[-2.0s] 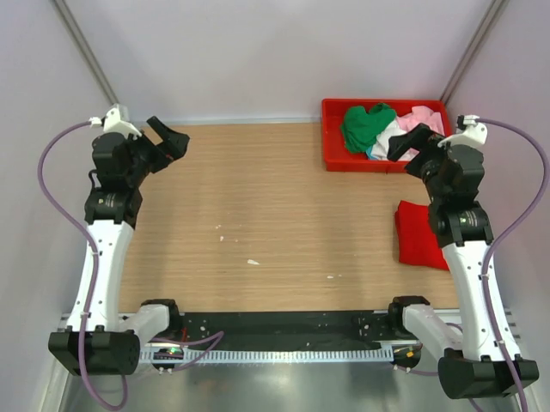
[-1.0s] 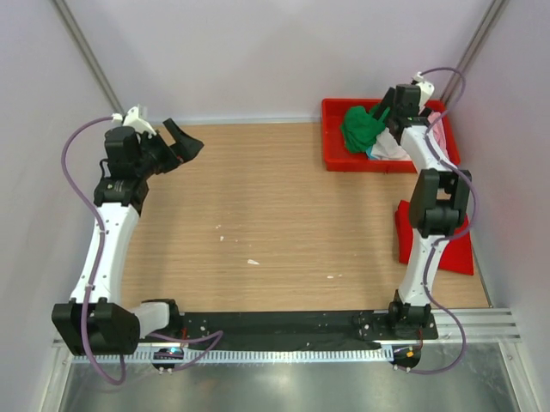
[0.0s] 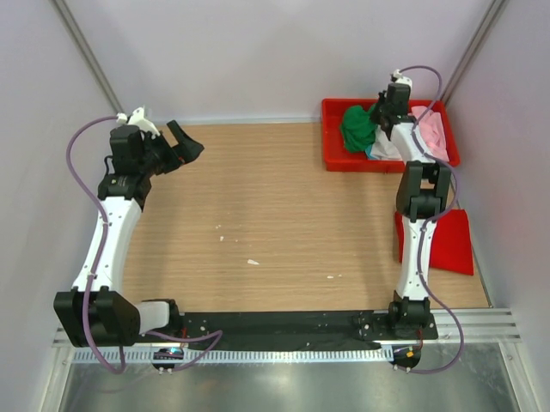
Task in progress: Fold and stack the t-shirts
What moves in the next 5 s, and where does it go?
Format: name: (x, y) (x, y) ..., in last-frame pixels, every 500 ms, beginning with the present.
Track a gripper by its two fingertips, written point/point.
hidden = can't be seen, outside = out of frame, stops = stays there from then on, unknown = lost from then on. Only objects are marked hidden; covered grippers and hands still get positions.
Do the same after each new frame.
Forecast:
green t-shirt: (363, 127) (391, 50) (331, 188) (312, 233) (308, 219) (307, 214) (306, 214) (306, 214) (307, 210) (296, 207) (262, 223)
robot's left gripper: (178, 157)/(202, 146) (179, 156)/(203, 146) (170, 152)/(196, 144) (171, 151)/(197, 145) (231, 177)/(258, 178) (323, 242)/(351, 260) (333, 245)/(354, 262) (331, 238)/(348, 248) (334, 243)/(334, 243) (288, 202)/(289, 202) (198, 220)/(198, 219)
robot's right gripper: (372, 113)/(373, 113) outside (350, 127)/(351, 127) (328, 208)/(329, 208) (315, 163)/(341, 168) (401, 180)/(430, 199) (404, 188)/(433, 207) (399, 189)/(428, 208) (387, 190)/(415, 206) (332, 191)/(360, 198) (295, 207)/(322, 209)

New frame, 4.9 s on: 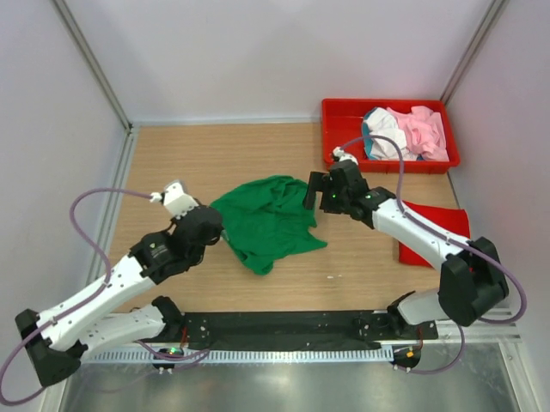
green t-shirt: (267, 221) (245, 229) (254, 210) (270, 207) (279, 237) (272, 227) (280, 230) (287, 233) (288, 233) (272, 254) (266, 256)
robot's left gripper: (214, 215)/(214, 215) (190, 221)/(190, 221) (183, 217)/(184, 217) (187, 188)/(188, 188) (198, 214)/(207, 210) (231, 227)/(256, 218) (267, 266)/(286, 261) (270, 268)/(285, 264) (272, 264)/(272, 264) (230, 230)/(230, 230) (213, 221)/(214, 221)
robot's right gripper: (304, 202)/(332, 206) (285, 211)/(309, 211) (293, 208)/(294, 208) (348, 206)/(348, 206) (332, 218)/(332, 218) (331, 214)/(331, 214) (343, 231)/(343, 231) (343, 232)/(344, 232) (343, 232)/(343, 232) (318, 262)/(319, 262) (313, 275)/(329, 272)

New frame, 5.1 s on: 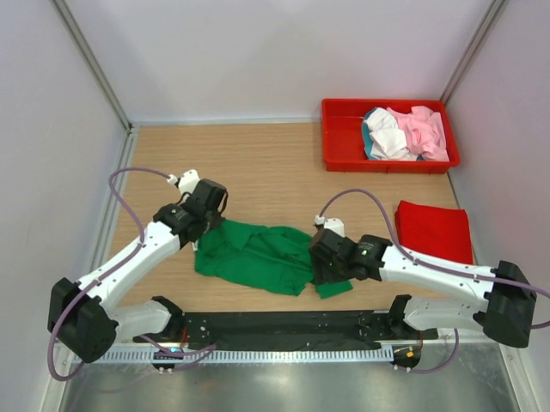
green t-shirt: (265, 257) (264, 257) (263, 257) (253, 217) (242, 182) (229, 194) (245, 231) (258, 217) (270, 198) (281, 179) (261, 206)
robot's left gripper: (213, 219)/(213, 218) (213, 218)/(213, 218) (208, 217)/(208, 217) (175, 157)/(176, 157) (112, 121)/(112, 121) (24, 175)/(24, 175) (158, 110)/(158, 110) (193, 117)/(193, 117) (201, 120)/(202, 120) (168, 100)/(168, 100) (41, 145)/(41, 145)
robot's right gripper: (315, 280)/(332, 276) (316, 296)/(331, 291) (327, 292)/(327, 292) (337, 207)/(337, 207) (376, 137)/(376, 137) (410, 143)/(410, 143) (372, 163)/(372, 163) (366, 168)/(366, 168) (359, 152)/(359, 152) (383, 130)/(383, 130) (490, 118)/(490, 118)

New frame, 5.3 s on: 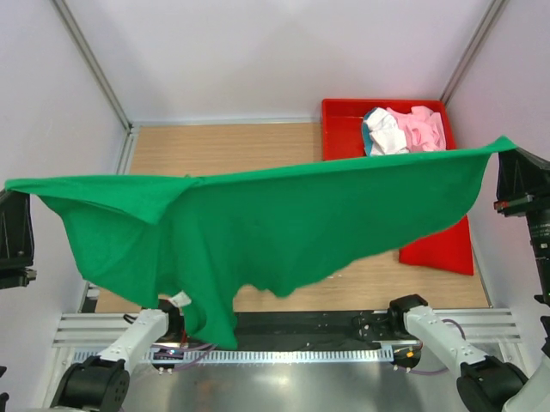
green t-shirt: (249, 223) (276, 247) (287, 244) (285, 232) (286, 233) (288, 241) (290, 246) (290, 248) stops
robot's left gripper: (23, 175)/(23, 175) (141, 119)/(141, 119) (189, 144)/(189, 144) (197, 130)/(197, 130) (201, 154)/(201, 154) (212, 187)/(212, 187) (213, 193)/(213, 193) (220, 225)/(220, 225) (225, 231)/(225, 231) (219, 223)/(219, 223) (220, 235)/(220, 235)
robot's right gripper: (504, 137)/(504, 137) (429, 145)/(429, 145) (380, 177)/(380, 177) (376, 161)/(376, 161) (377, 162)/(377, 162) (379, 172)/(379, 172) (380, 175)/(380, 175) (380, 188)/(380, 188) (380, 195)/(380, 195) (381, 195)/(381, 195) (382, 201)/(382, 201)

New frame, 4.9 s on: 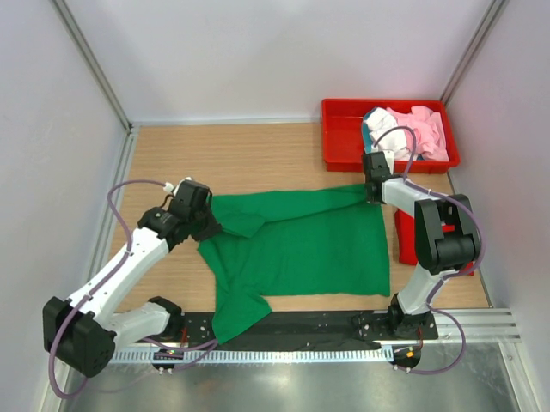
robot's left gripper: (220, 230)/(220, 230) (207, 247)/(232, 233) (190, 208)/(216, 192) (196, 220)/(215, 207) (201, 217)/(208, 212) (194, 217)/(194, 217) (191, 216)/(191, 215) (191, 212)/(191, 212) stops
robot's right gripper: (382, 199)/(382, 199) (369, 206)/(387, 207) (368, 172)/(388, 178) (376, 197)/(392, 205) (378, 200)/(392, 208) (380, 200)/(392, 208) (370, 194)/(379, 202) (368, 196)/(374, 203) (371, 200)/(371, 200) (376, 197)/(376, 197) (373, 216)/(373, 216)

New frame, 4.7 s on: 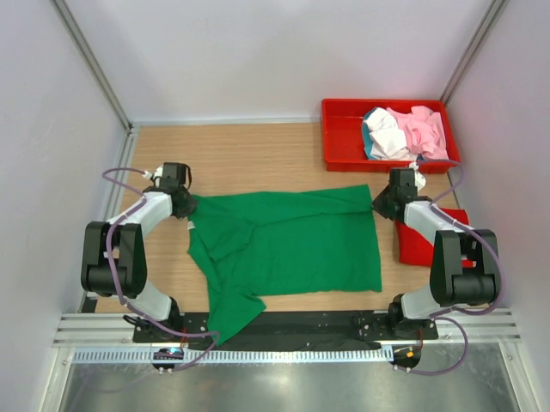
robot's left gripper: (190, 211)/(190, 211) (183, 212)/(200, 199) (192, 225)/(210, 209) (212, 248)/(229, 233) (207, 252)/(222, 238) (216, 250)/(218, 248) (209, 245)/(209, 245) (204, 248)/(204, 247) (199, 246)/(199, 246) (194, 253)/(203, 245) (184, 211)/(197, 201)
robot's right gripper: (375, 207)/(375, 207) (370, 215)/(372, 217) (367, 211)/(385, 222) (357, 200)/(382, 210) (302, 220)/(323, 227) (308, 212)/(330, 218) (335, 203)/(357, 212) (340, 206)/(362, 215) (341, 204)/(362, 212) (340, 202)/(361, 209) (342, 194)/(354, 197)

